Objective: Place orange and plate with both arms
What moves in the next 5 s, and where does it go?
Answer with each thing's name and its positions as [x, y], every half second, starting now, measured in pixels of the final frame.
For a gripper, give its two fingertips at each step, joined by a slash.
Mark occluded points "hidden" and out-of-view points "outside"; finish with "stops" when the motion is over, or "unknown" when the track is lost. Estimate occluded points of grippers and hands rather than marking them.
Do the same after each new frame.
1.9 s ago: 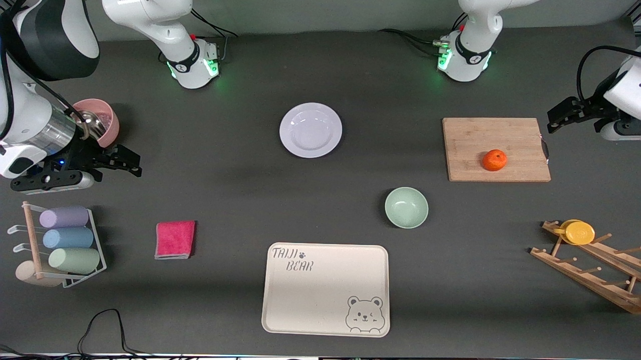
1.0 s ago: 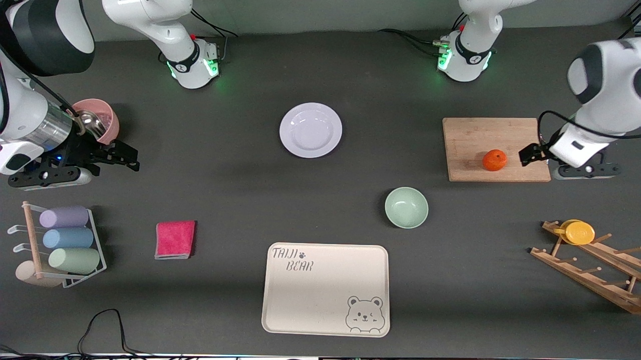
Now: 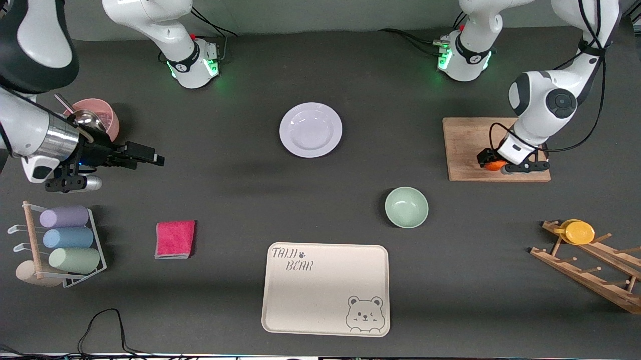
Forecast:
orange: [495, 160] [479, 158] [463, 156] [393, 129] hidden hidden hidden hidden [314, 134] stops
robot's left gripper: [482, 165]/[508, 163] [482, 163]/[501, 162] [452, 158]/[473, 155] [378, 132]/[399, 126] [316, 126]/[334, 118] [304, 135]/[319, 127] [303, 143]/[325, 132] [346, 150]/[377, 141] [460, 148]/[499, 142] [548, 140]/[592, 139] [549, 129]/[591, 129]
robot's right gripper: [136, 166]/[162, 163] [159, 165]/[176, 162] [172, 170]/[183, 167] [188, 178]/[193, 173] [212, 165]/[212, 159] [223, 151]/[222, 144] [232, 146]/[233, 140] [247, 145]/[249, 139] [263, 145]/[265, 136] [278, 140]/[280, 128] [280, 141]/[283, 127]

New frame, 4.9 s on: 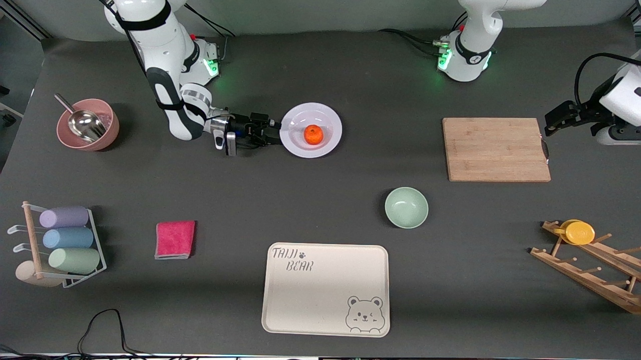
orange: [314, 134] [314, 134] [314, 134] [317, 129] [318, 137] [319, 145] [312, 183] [303, 224] [295, 265] [305, 277] [315, 287]
pale lavender plate: [311, 130] [311, 130] [311, 129] [314, 128] [315, 135] [316, 143] [310, 177] [302, 213] [295, 250] [305, 263] [317, 275]
robot's right gripper: [279, 141]/[281, 127] [283, 140]/[286, 127] [290, 138]/[292, 129] [292, 135]/[292, 134] [293, 135]/[293, 134] [294, 148]/[294, 148] [278, 182]/[277, 182] [261, 218]/[260, 218] [263, 258]/[263, 258] [280, 284]/[280, 284] [293, 286]/[293, 286]

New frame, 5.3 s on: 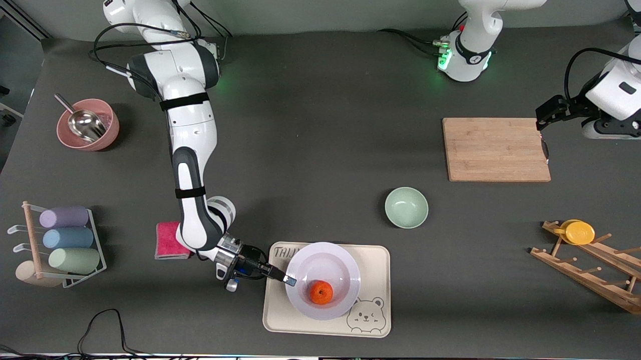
robot's right gripper: [295, 283]/[295, 283] [294, 285]/[295, 284] [286, 287]/[290, 285] [271, 290]/[280, 286] [240, 267]/[256, 262] [212, 242]/[237, 234] [168, 220]/[197, 211] [116, 204]/[149, 191] [77, 191]/[112, 176] [73, 176]/[108, 160] [100, 155]/[134, 141]

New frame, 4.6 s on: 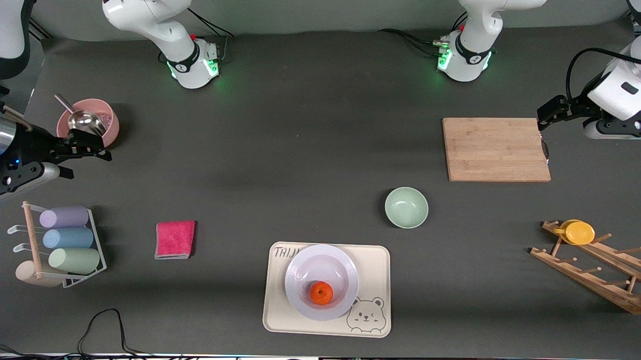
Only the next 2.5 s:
robot's right gripper: [75, 174]/[110, 158] [105, 153]/[138, 139] [126, 146]/[158, 138] [120, 157]/[153, 149] [77, 157]/[114, 150] [33, 149]/[71, 145]

